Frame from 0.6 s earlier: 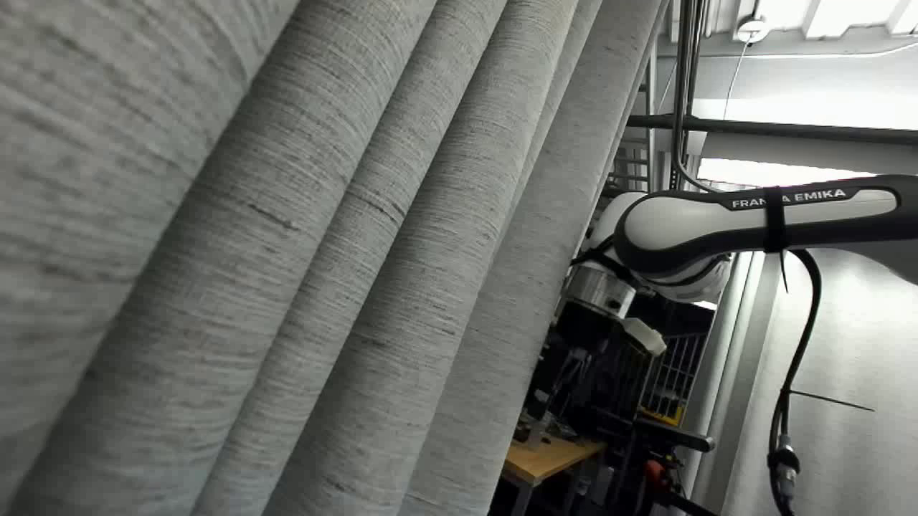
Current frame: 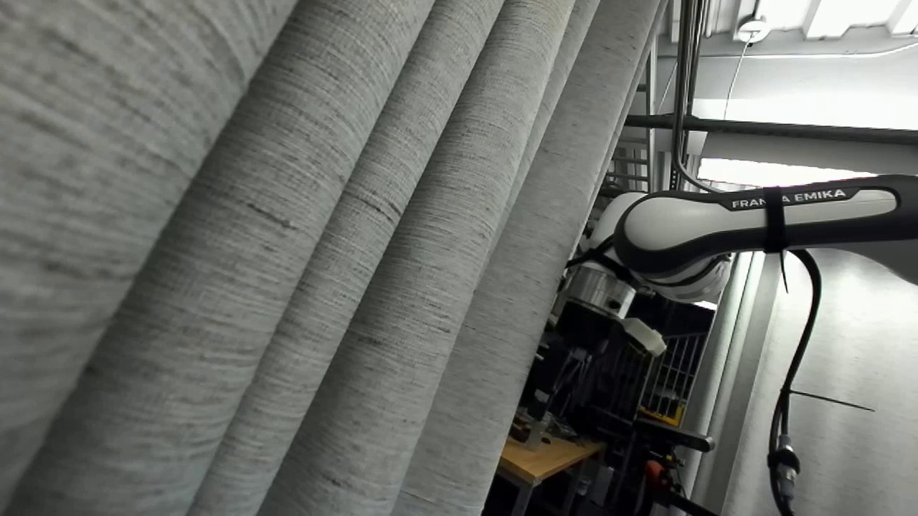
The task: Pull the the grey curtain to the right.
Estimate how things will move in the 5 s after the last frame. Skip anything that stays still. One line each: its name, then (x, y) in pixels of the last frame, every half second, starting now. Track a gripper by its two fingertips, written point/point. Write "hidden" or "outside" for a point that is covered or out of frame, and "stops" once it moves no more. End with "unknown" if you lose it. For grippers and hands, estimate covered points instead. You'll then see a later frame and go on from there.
gripper: (556, 412)/(537, 416) (556, 412)/(537, 416) (556, 412)/(537, 416) (556, 412)/(537, 416) (555, 414)/(537, 418) (545, 380)/(520, 379) (547, 313)/(521, 305) (562, 252)/(536, 238) (583, 231)/(555, 220) (581, 233)/(554, 221) (575, 234)/(553, 225)

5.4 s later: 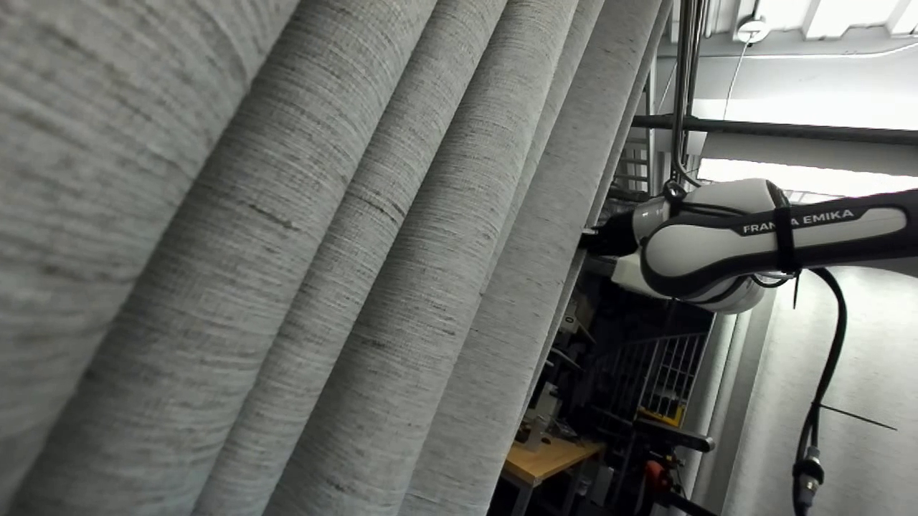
grey curtain: (297, 244) (317, 249) (347, 254) (344, 254) (334, 252) (327, 251) (326, 250) (337, 252) (348, 254) stops
gripper: (567, 250)/(557, 247) (613, 282)/(612, 282) (694, 291)/(694, 291) (720, 296)/(719, 296) (692, 297)/(691, 297) (632, 292)/(631, 292) (663, 298)/(663, 298) (702, 301)/(701, 301) stops

